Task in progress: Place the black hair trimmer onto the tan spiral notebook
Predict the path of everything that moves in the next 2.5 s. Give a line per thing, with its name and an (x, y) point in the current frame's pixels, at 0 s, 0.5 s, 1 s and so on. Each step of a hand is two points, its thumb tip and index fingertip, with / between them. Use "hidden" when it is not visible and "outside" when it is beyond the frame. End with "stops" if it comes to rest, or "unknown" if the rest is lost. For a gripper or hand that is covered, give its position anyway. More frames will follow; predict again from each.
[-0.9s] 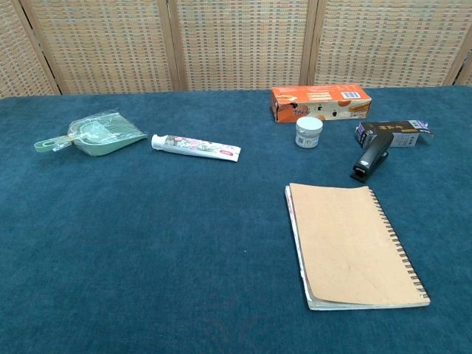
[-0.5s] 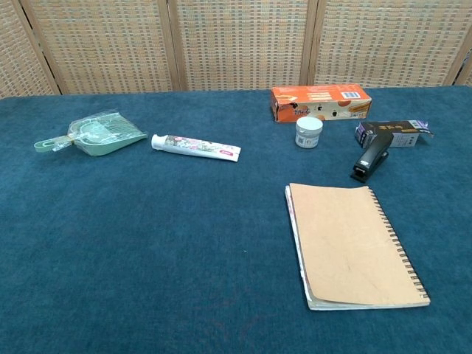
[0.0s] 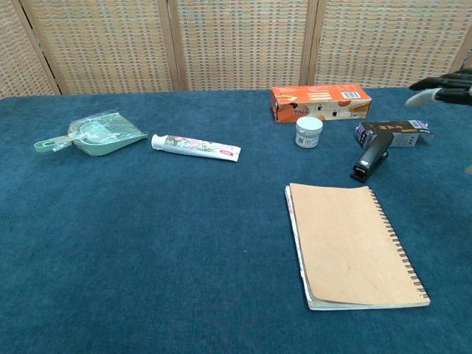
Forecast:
black hair trimmer: (372, 156) (372, 156) (365, 152) (358, 149) (360, 190) (354, 220)
five-fingered robot hand: (467, 171)/(406, 104) (403, 176)/(338, 139) (357, 173)/(340, 170) (348, 174)/(334, 173) (358, 221)/(339, 228) (371, 242)/(325, 256)

